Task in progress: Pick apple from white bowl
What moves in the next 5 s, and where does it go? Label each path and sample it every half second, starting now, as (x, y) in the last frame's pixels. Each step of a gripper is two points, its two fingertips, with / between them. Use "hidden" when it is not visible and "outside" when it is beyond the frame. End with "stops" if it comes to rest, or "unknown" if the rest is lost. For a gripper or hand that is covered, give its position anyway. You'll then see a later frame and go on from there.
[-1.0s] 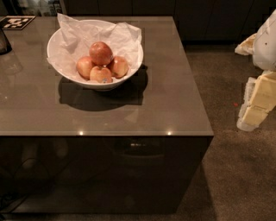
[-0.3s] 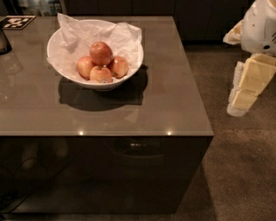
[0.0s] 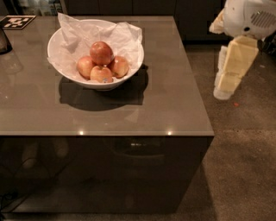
robot gripper: (221, 96)/(211, 30) (207, 84)/(199, 22) (190, 78)/(185, 16) (160, 67)/(155, 11) (134, 54)/(131, 3) (125, 49)/(122, 1) (116, 46)/(113, 2) (107, 45)/(106, 6) (105, 50)/(105, 13) (106, 58)/(106, 22) (104, 61)/(106, 26)

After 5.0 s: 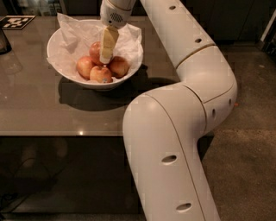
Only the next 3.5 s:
red apple: (101, 54) (101, 54) (101, 53) (102, 53) (102, 51) (101, 49) (97, 40) (90, 30)
robot gripper: (104, 61)/(106, 26) (103, 65)/(105, 30) (102, 66)/(104, 35) (100, 65)/(104, 39) (100, 63)/(103, 42) (100, 60)/(102, 39) (97, 52)/(98, 30) (89, 44)/(90, 20)

